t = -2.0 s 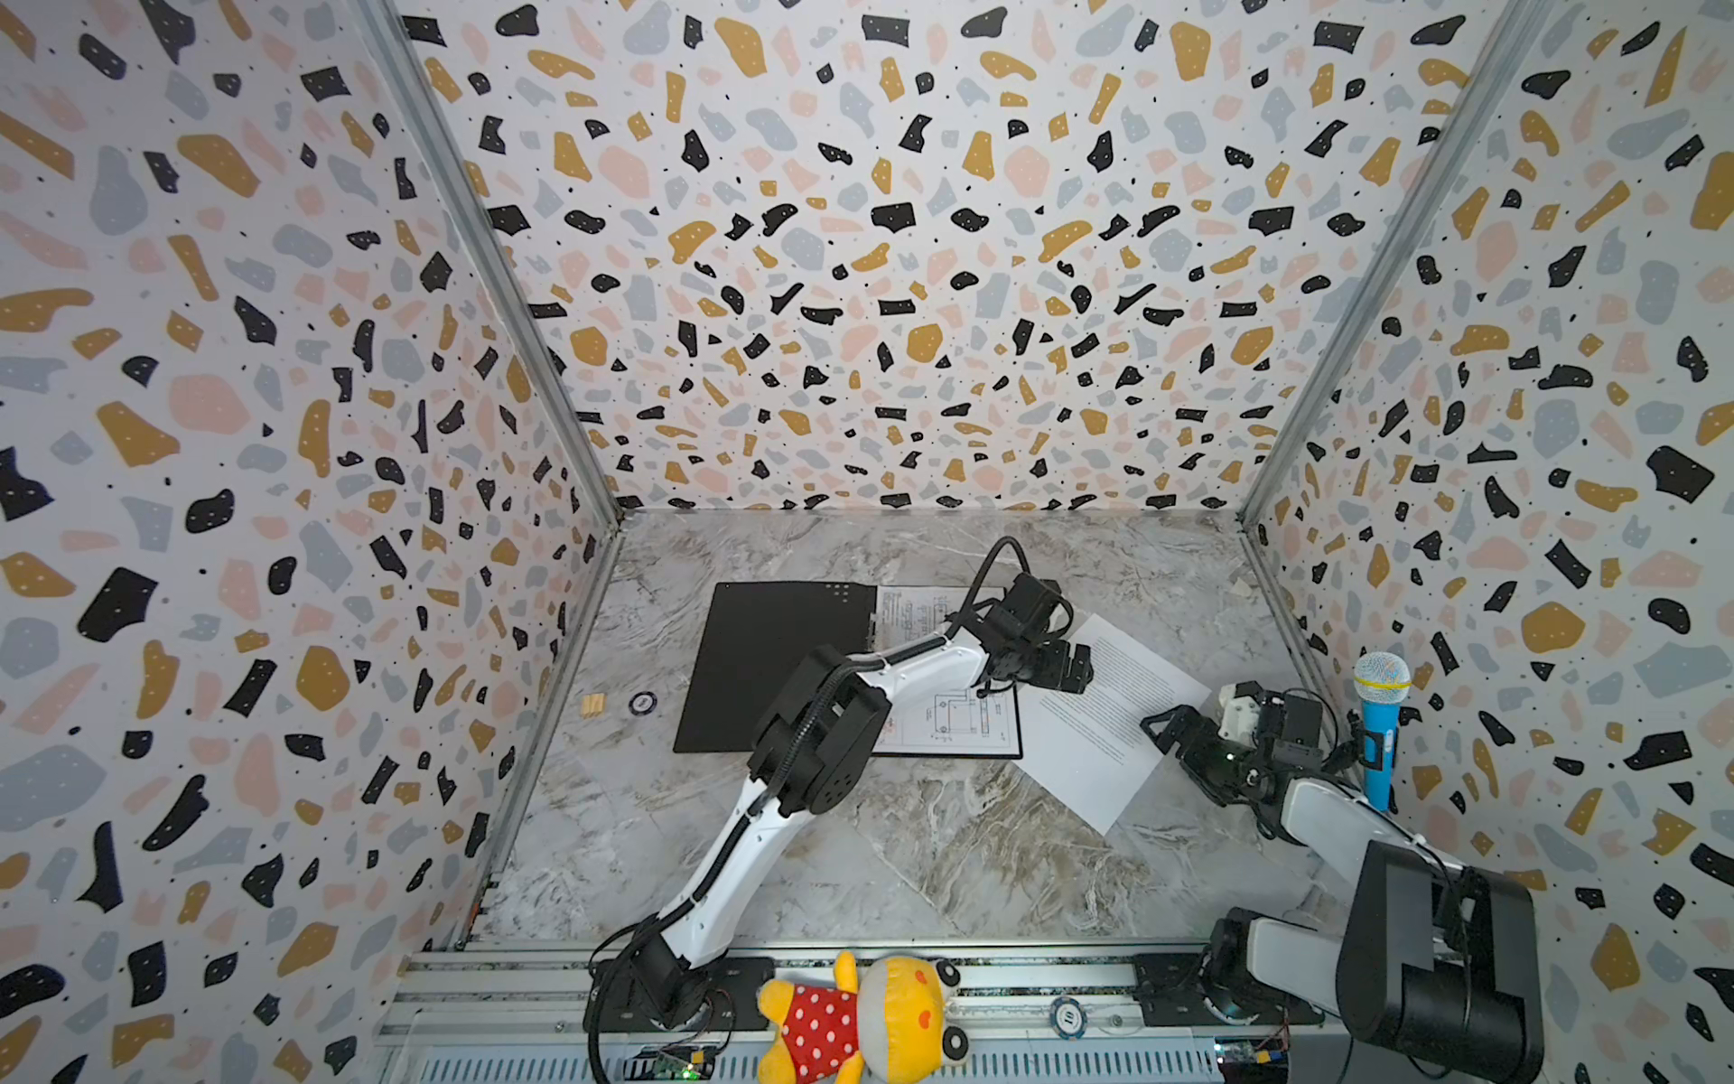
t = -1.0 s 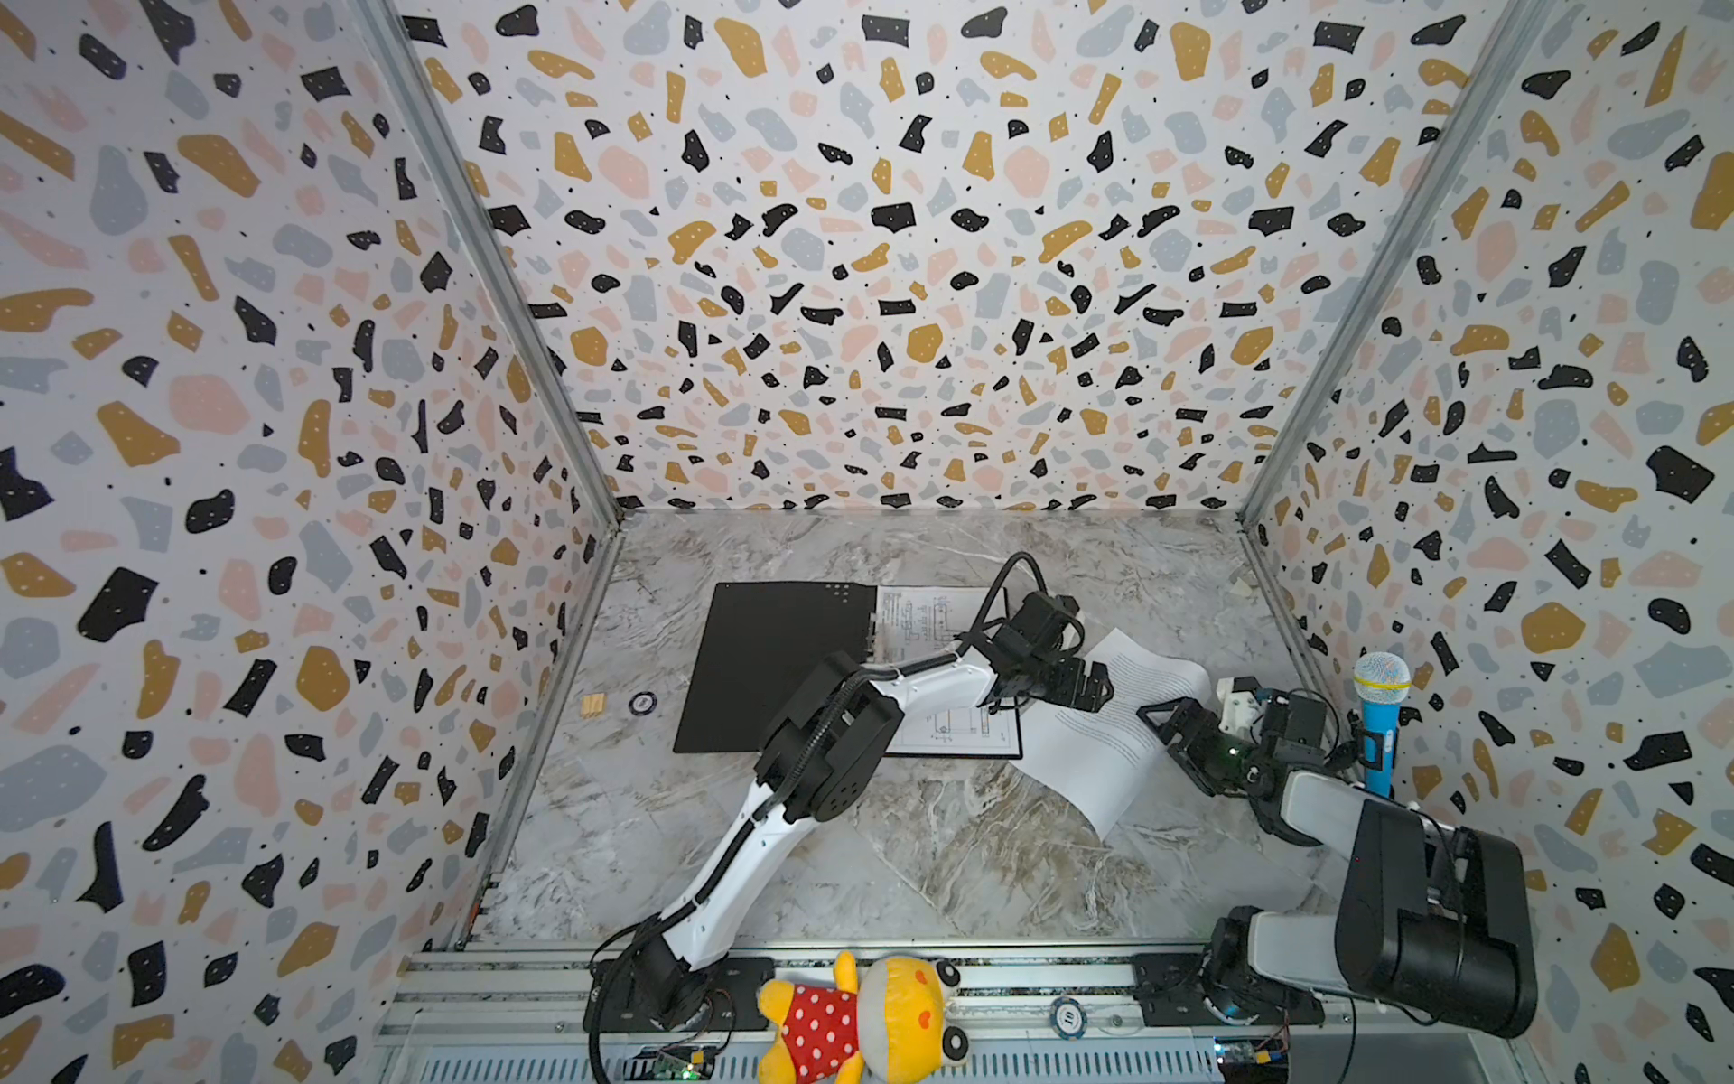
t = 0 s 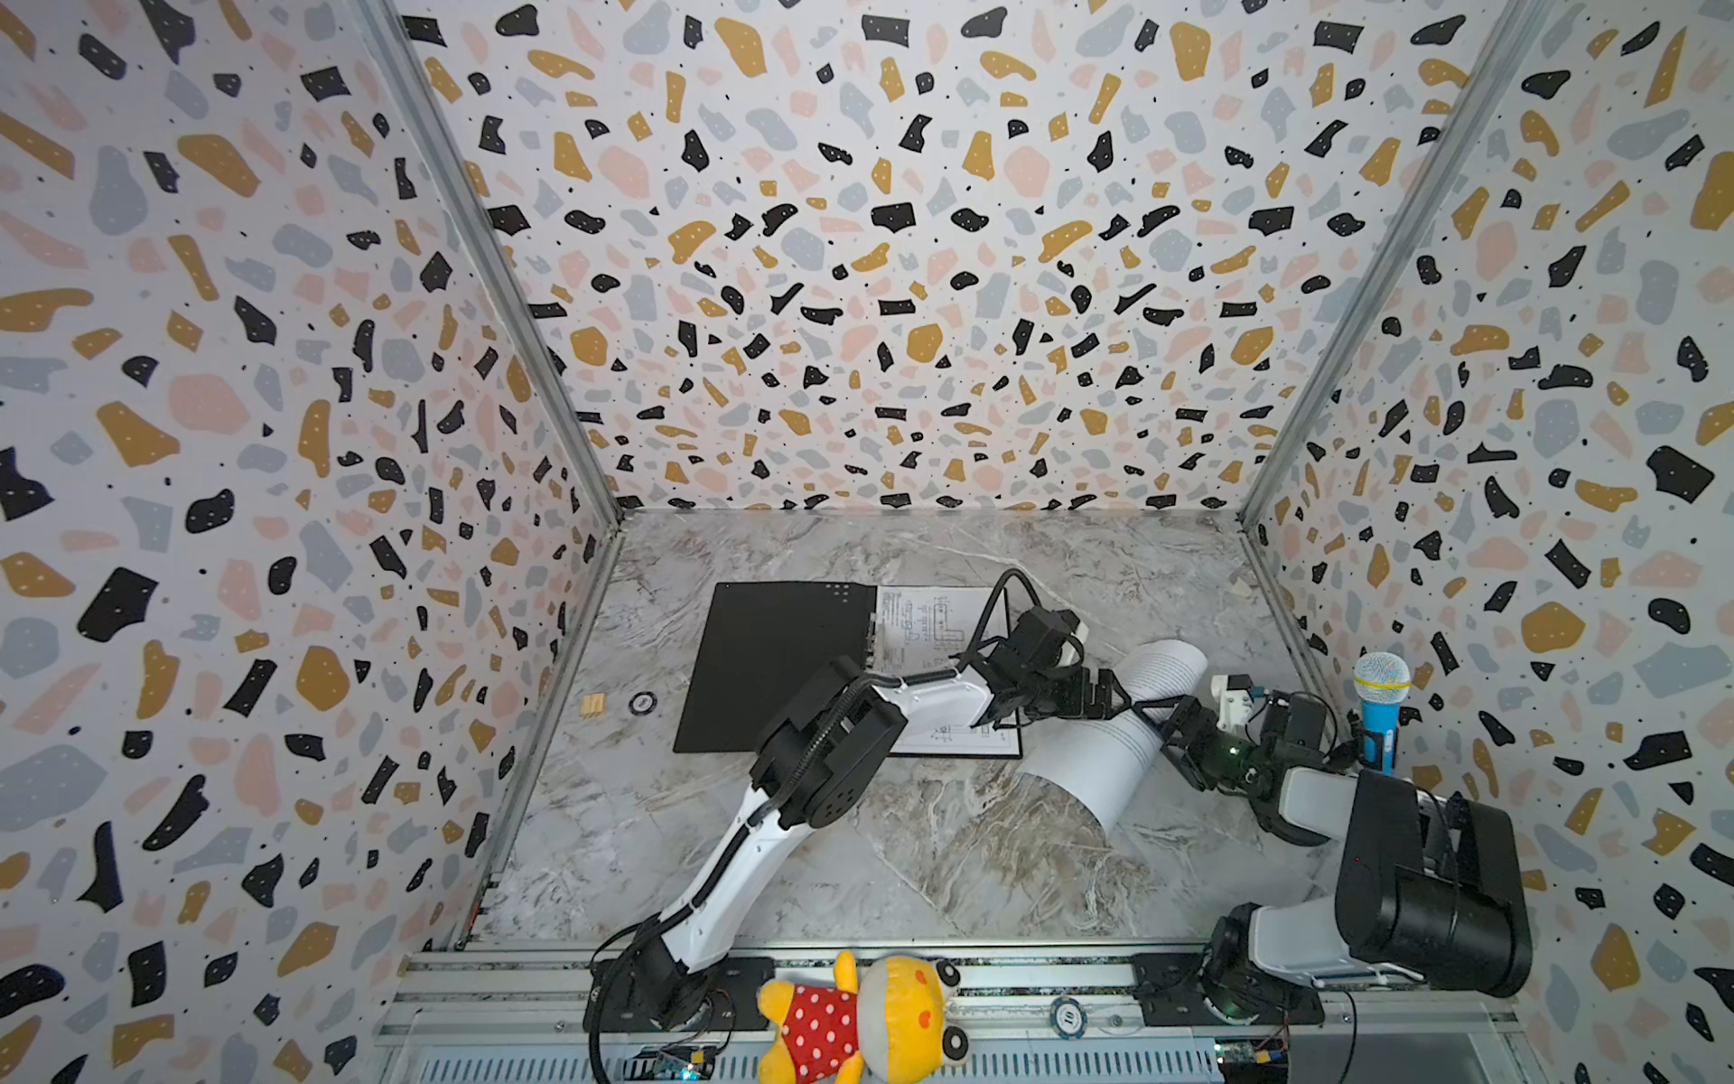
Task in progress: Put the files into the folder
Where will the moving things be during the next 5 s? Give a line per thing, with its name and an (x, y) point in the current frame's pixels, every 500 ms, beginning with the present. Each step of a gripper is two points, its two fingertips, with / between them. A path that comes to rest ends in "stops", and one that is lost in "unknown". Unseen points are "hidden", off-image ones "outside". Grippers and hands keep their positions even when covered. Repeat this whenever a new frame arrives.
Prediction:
robot's left gripper: (1080, 706)/(1131, 705) (1085, 710)/(1135, 709) (1086, 712)/(1137, 711) (1082, 715)/(1133, 712) (1064, 738)/(1111, 724) (1064, 804)/(1103, 777) (1083, 840)/(1115, 804) (1094, 847)/(1120, 809) (1097, 838)/(1114, 806) (1104, 819)/(1113, 797) (1104, 809)/(1108, 797)

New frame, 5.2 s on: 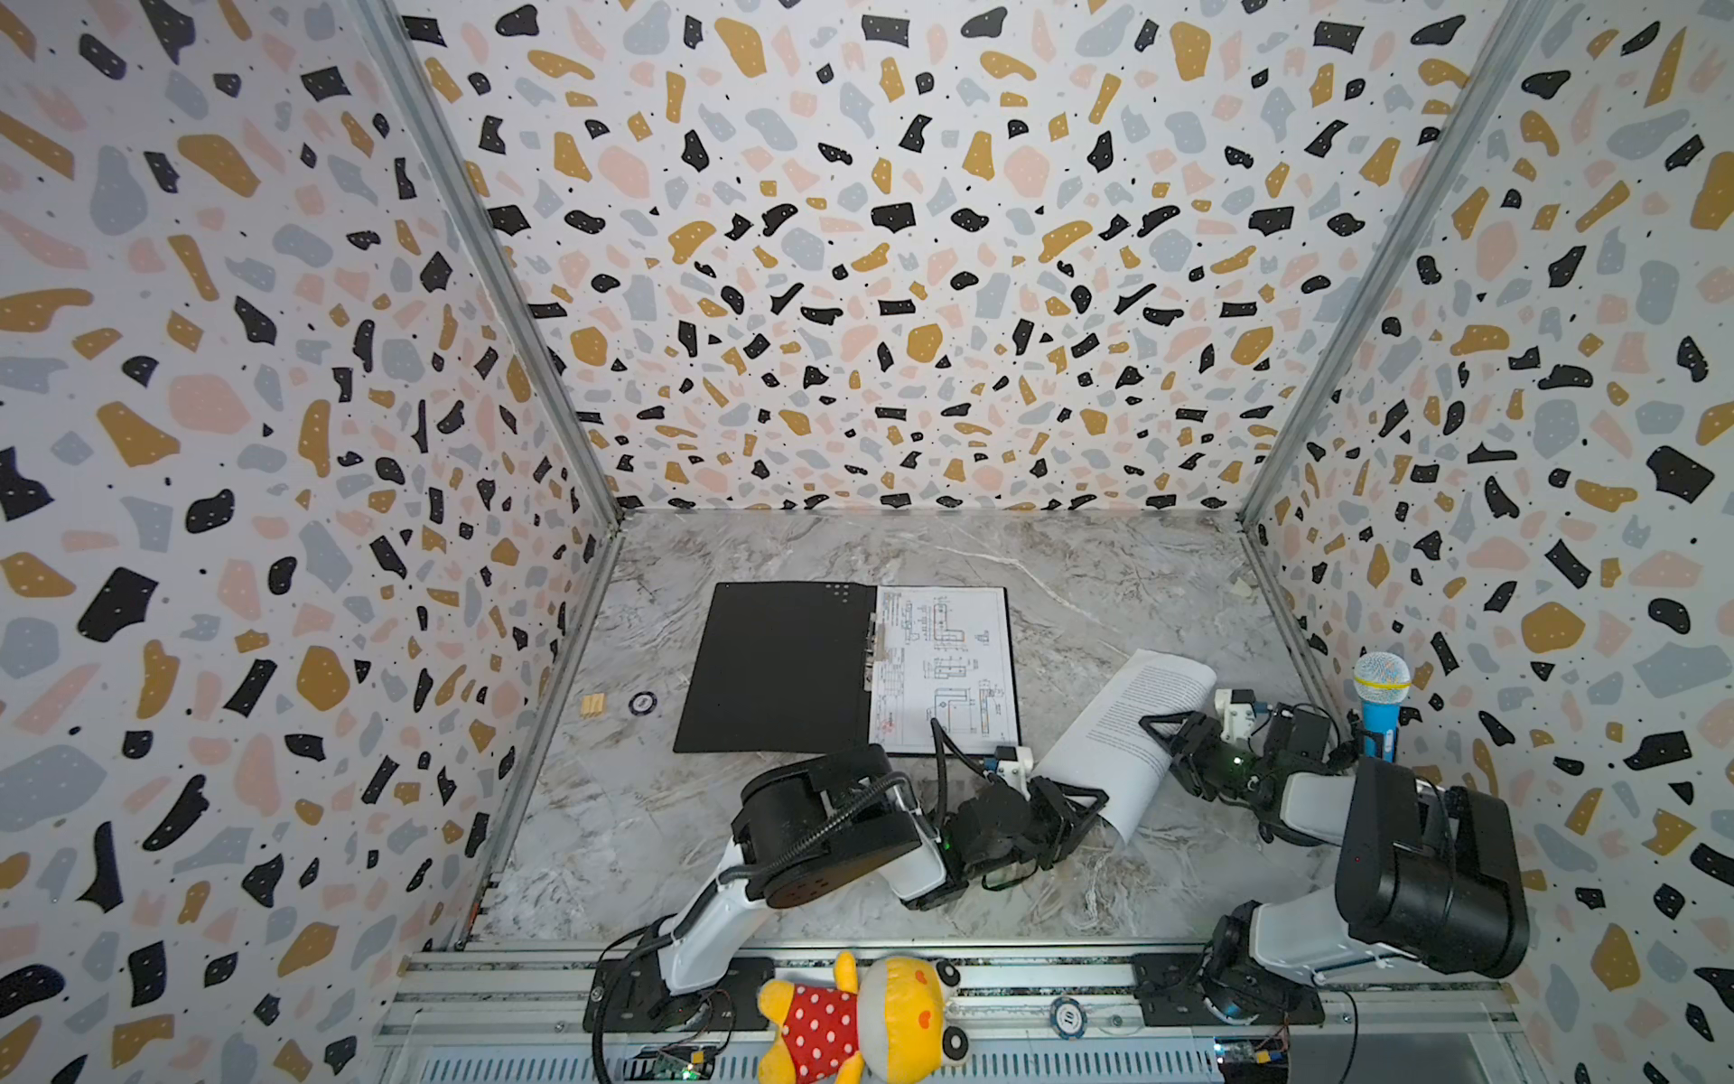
white printed text sheet: (1124, 743) (1124, 740) (1124, 740) (1130, 737) (1130, 735) (1130, 733) (1130, 732) (1133, 732) (1135, 732) (1138, 728) (1142, 706)
robot's right gripper: (1147, 722)/(1159, 746) (1147, 717)/(1163, 748) (1156, 719)/(1172, 756) (1164, 728)/(1179, 768) (1166, 735)/(1179, 770) (1168, 737)/(1178, 767) (1170, 734)/(1180, 764) (1178, 728)/(1186, 755) (1180, 735)/(1185, 749) (1184, 741)/(1184, 742) (1182, 712)/(1182, 712)

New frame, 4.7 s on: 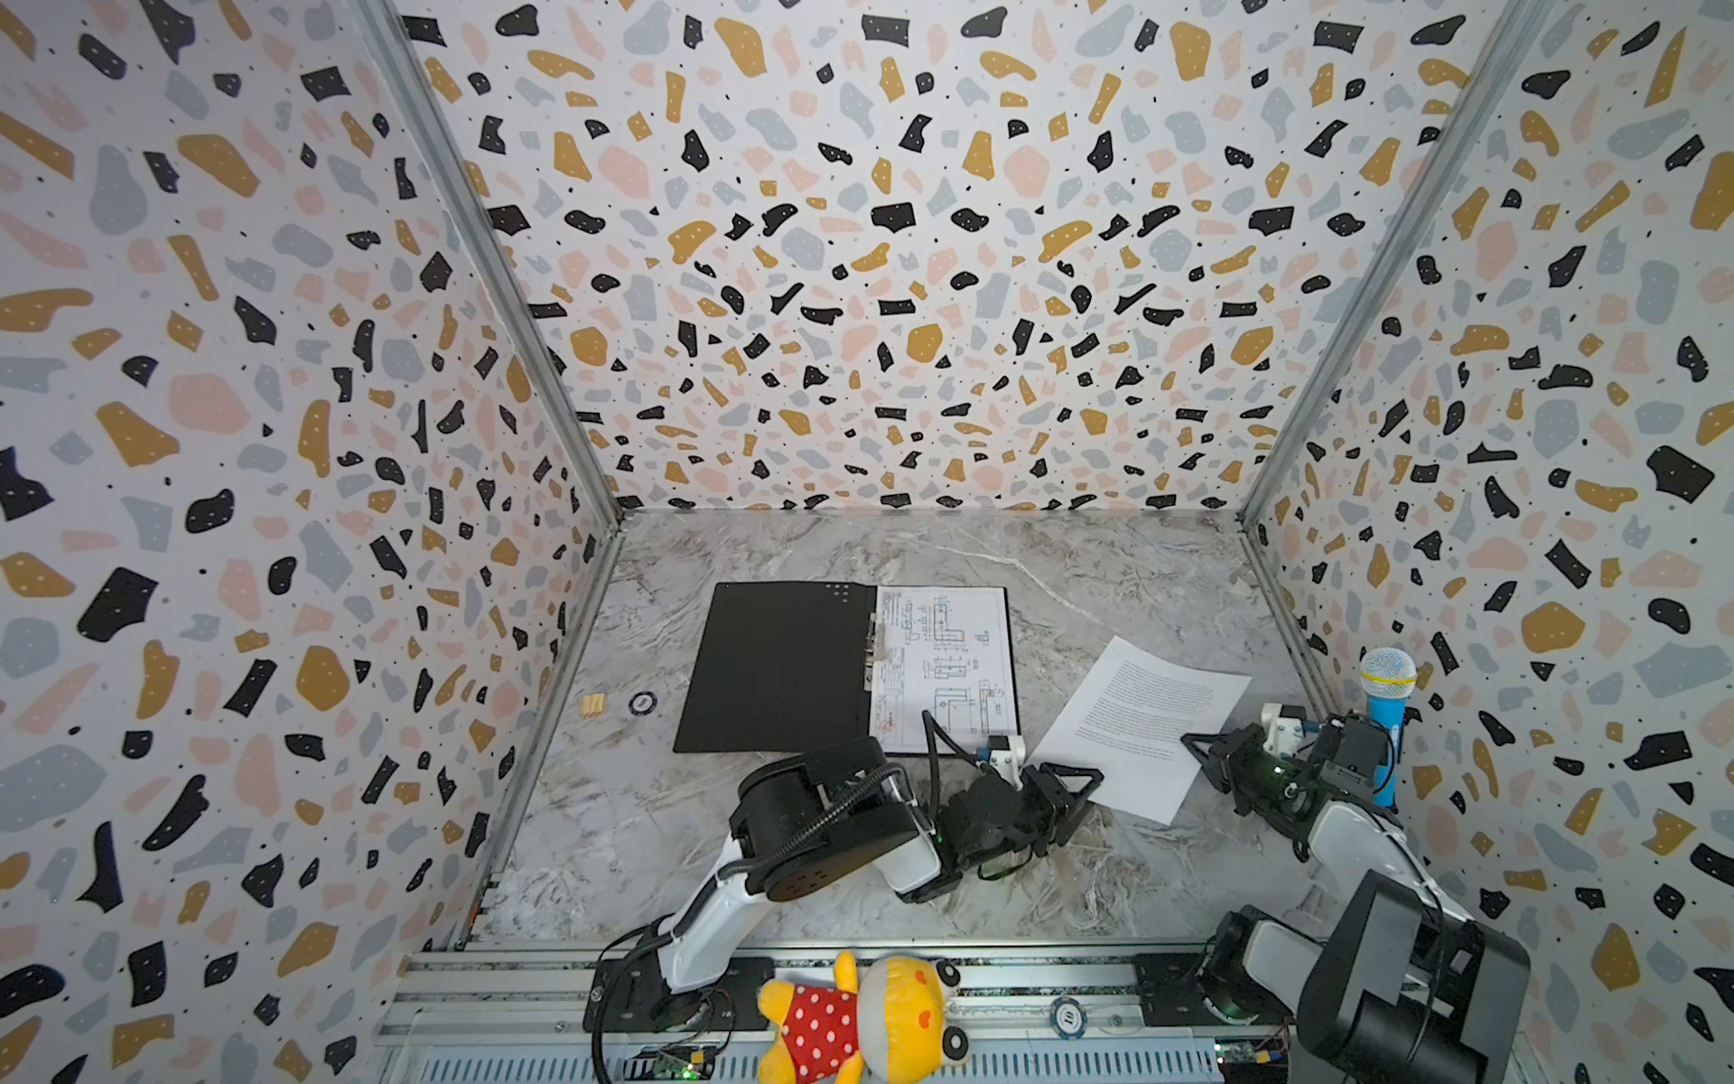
white printed text sheet: (1141, 726) (1143, 692) (1120, 621) (1050, 561) (986, 589) (973, 669) (961, 660) (950, 661) stops
robot's left gripper: (1096, 797)/(1102, 776) (1100, 810)/(1120, 767) (1087, 762)/(1114, 724) (909, 665)/(941, 630) (780, 686)/(814, 644) (784, 696)/(822, 657) stops
robot's right gripper: (1186, 735)/(1186, 736) (1179, 686)/(1179, 687) (1142, 599)/(1143, 599) (1019, 483)/(1020, 484) (1043, 606)/(1043, 607) (1020, 650)/(1020, 650) (1004, 645)/(1004, 645) (987, 643)/(987, 643) stops

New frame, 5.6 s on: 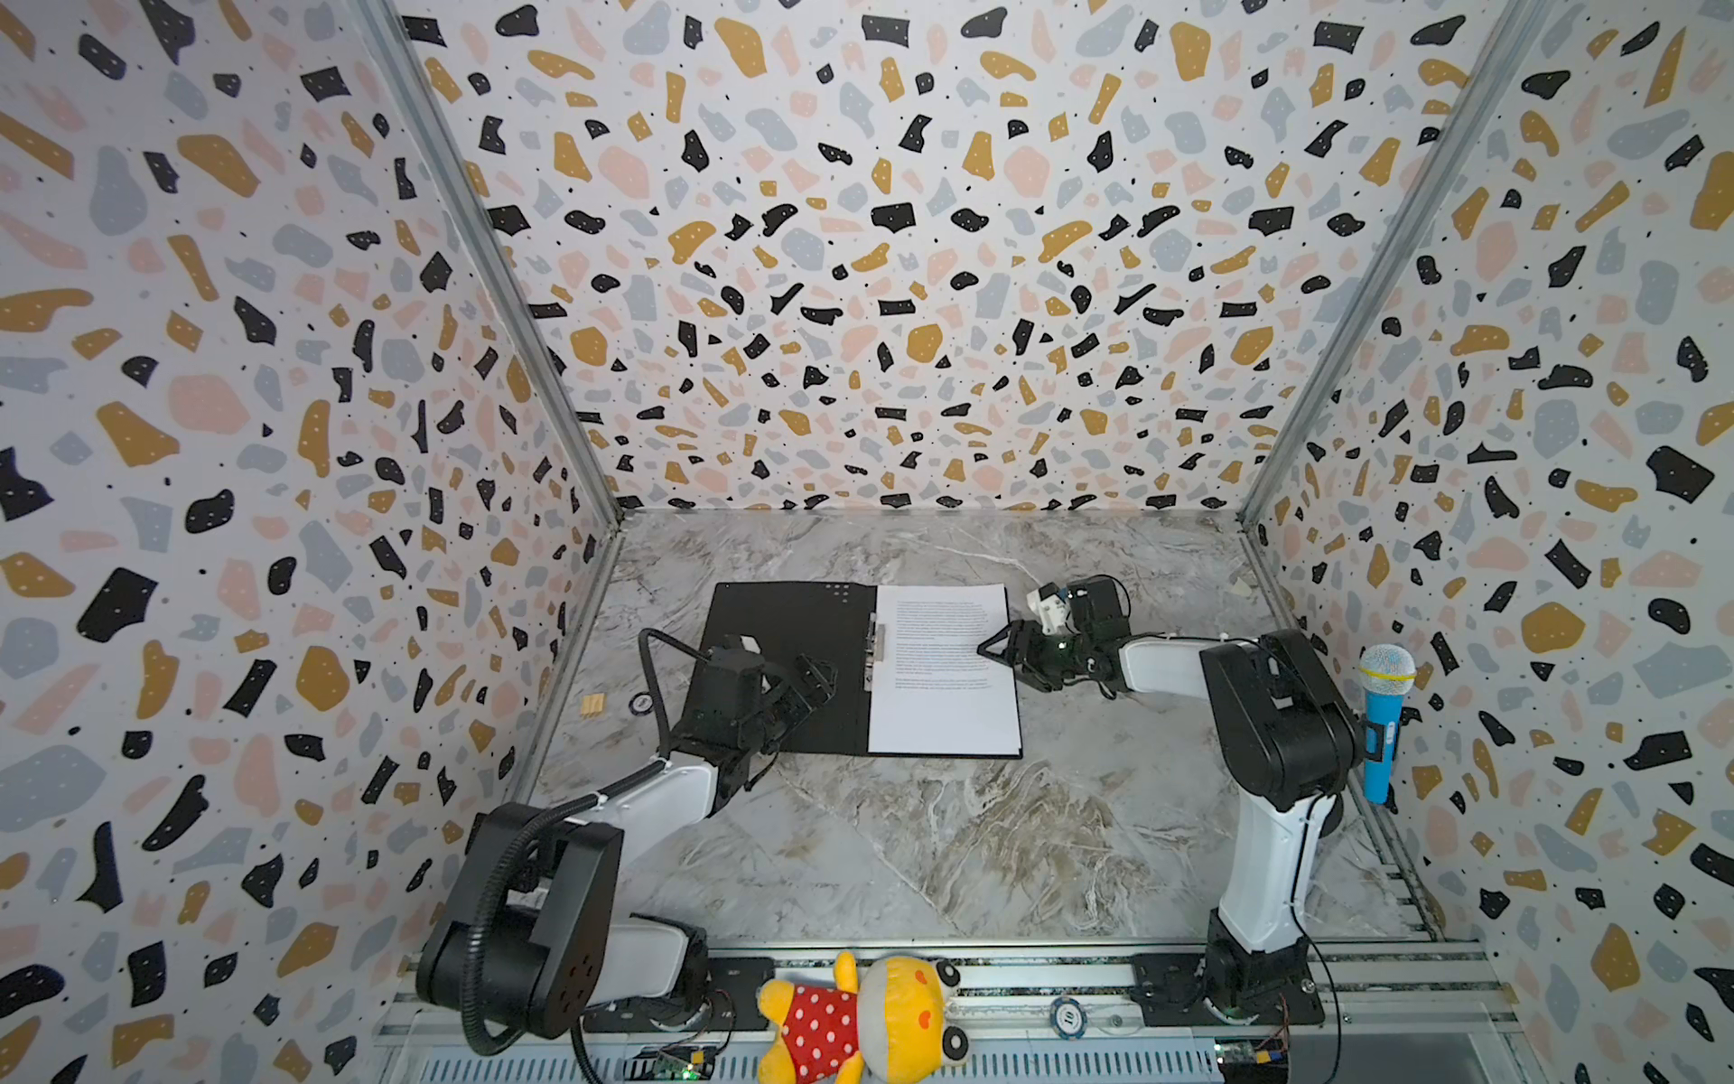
white printed text sheet: (946, 669) (946, 669) (946, 669) (946, 669) (946, 669) (946, 669) (959, 669) (990, 667) (1019, 672) stops
black clip folder: (853, 667) (853, 667) (853, 667) (853, 667) (853, 667) (853, 667) (867, 667) (898, 670) (924, 677) stops
robot's left gripper: (792, 700)/(832, 664) (798, 693)/(838, 658) (825, 667)/(863, 636) (844, 670)/(882, 640) (852, 667)/(890, 638) (861, 667)/(899, 640) (875, 665)/(914, 638) (913, 670)/(952, 645) (938, 676)/(976, 650) (920, 647)/(957, 621) (923, 624)/(962, 603)
robot's right gripper: (978, 648)/(1000, 666) (988, 640)/(1019, 660) (1019, 651)/(1050, 673) (1039, 666)/(1069, 688) (1056, 673)/(1085, 697) (1060, 675)/(1088, 699) (1063, 678)/(1091, 702) (1078, 682)/(1105, 708) (1093, 685)/(1119, 712) stops

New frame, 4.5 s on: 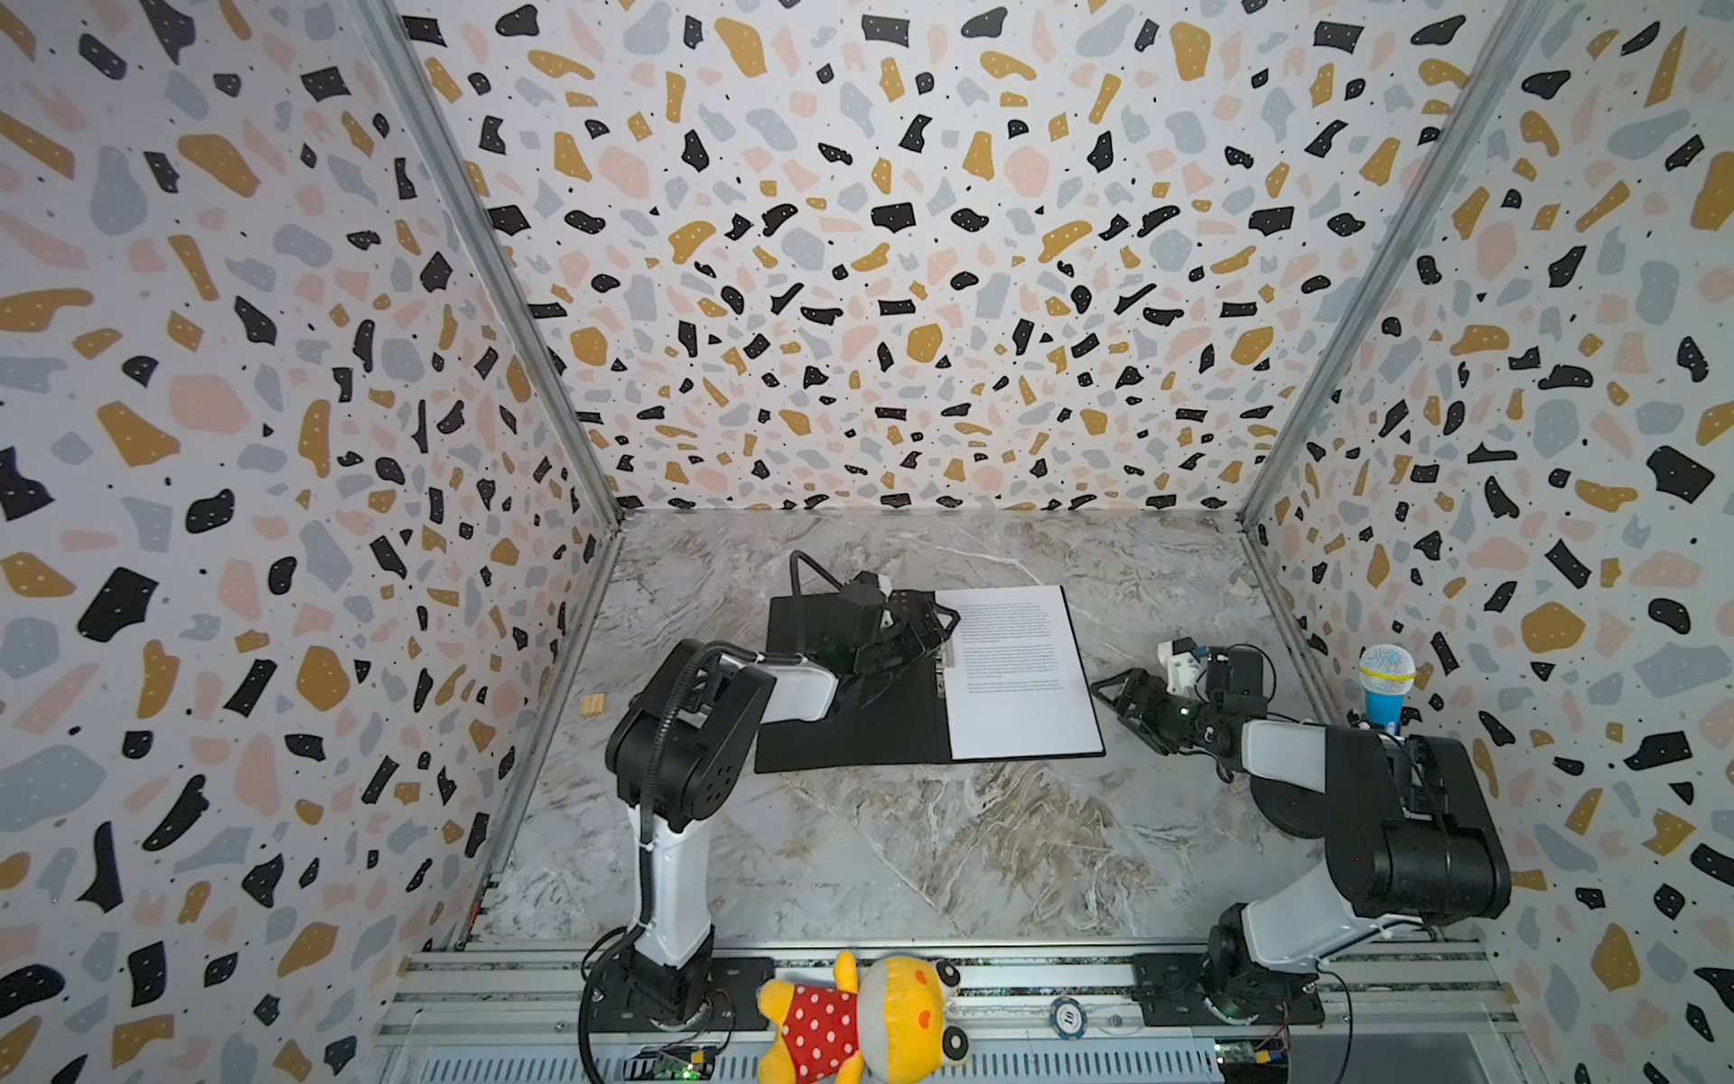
robot's left gripper: (922, 641)/(959, 615) (922, 622)/(961, 601) (929, 621)/(965, 602) (939, 622)/(970, 601) (947, 622)/(975, 601) (935, 620)/(963, 598) (912, 627)/(941, 607) (916, 638)/(929, 629) (926, 646)/(934, 641) stops
robot's right gripper: (1094, 687)/(1120, 713) (1094, 687)/(1120, 713) (1093, 687)/(1119, 713) (1093, 687)/(1119, 713) (1093, 688)/(1118, 713) (1070, 690)/(1095, 712) (1016, 651)/(1038, 670) (982, 655)/(1004, 675) stops

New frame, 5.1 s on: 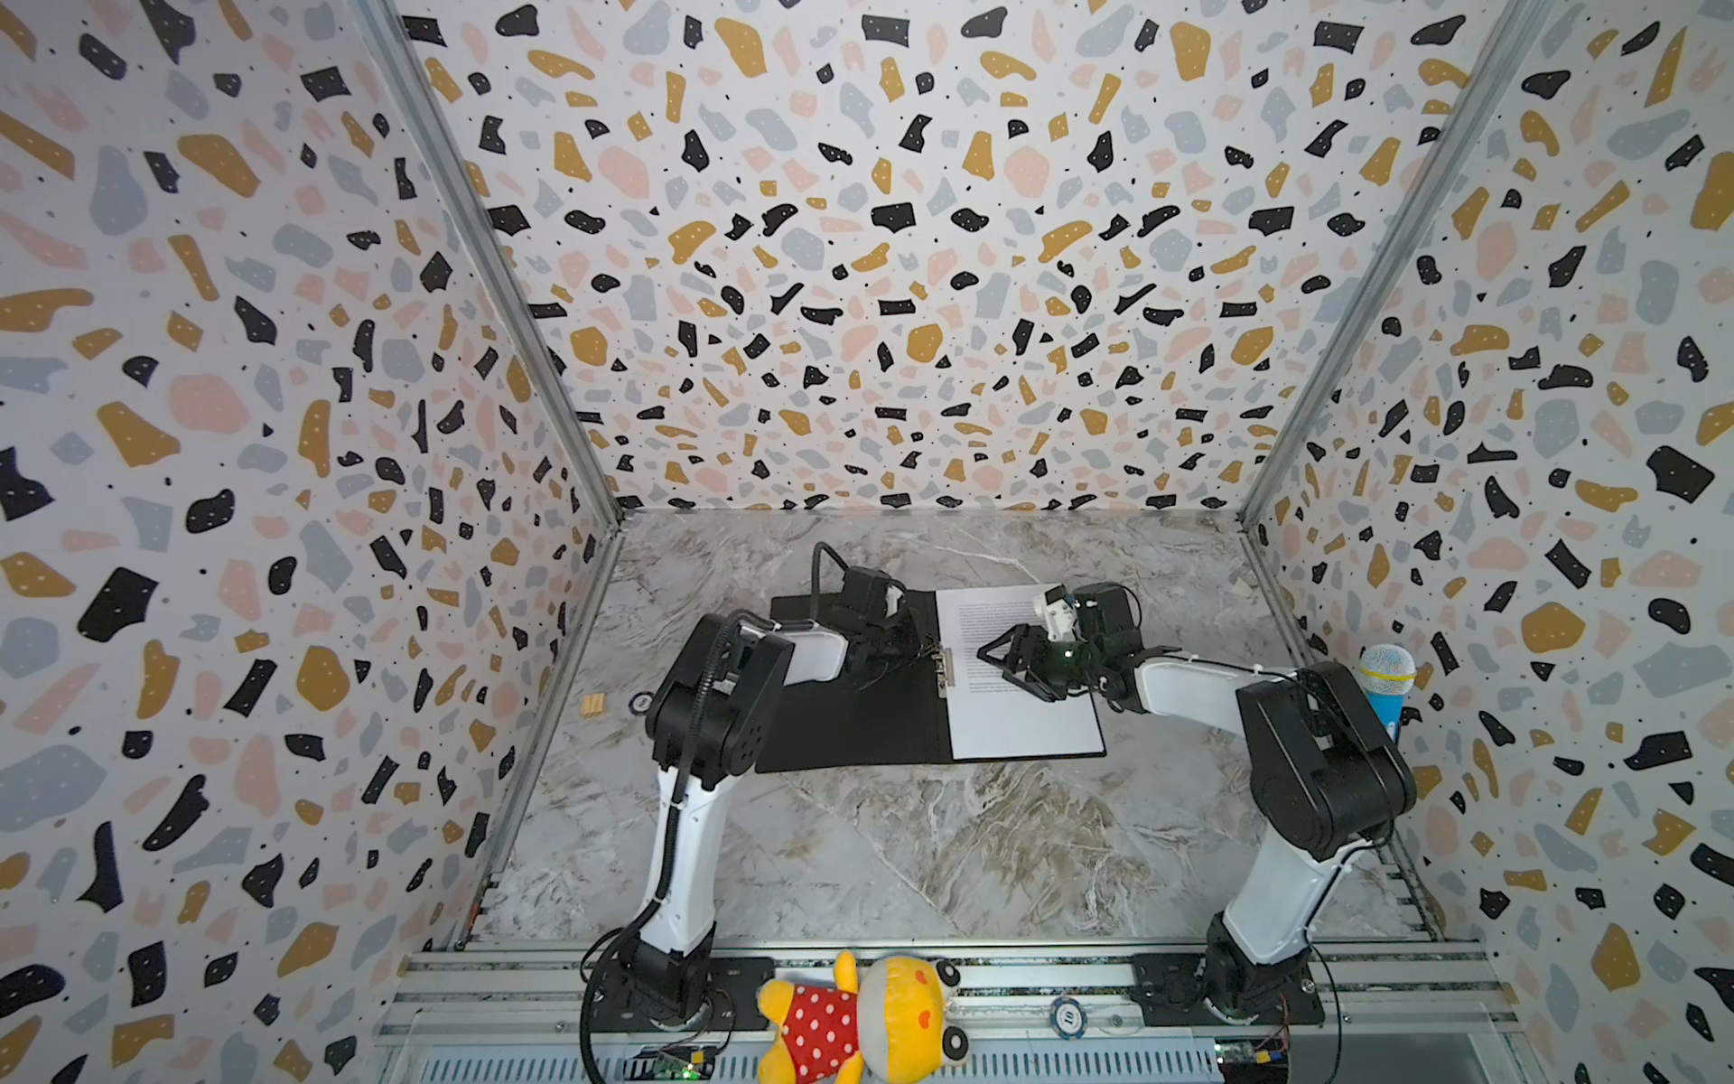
robot's right gripper: (978, 653)/(1000, 672) (956, 640)/(974, 657) (944, 657)/(960, 674) (937, 654)/(949, 671) (934, 649)/(945, 667) (929, 647)/(940, 664) (929, 649)/(939, 663) (930, 654)/(936, 664) (931, 659)/(935, 665) (934, 670)/(935, 673) (939, 679)/(939, 680)

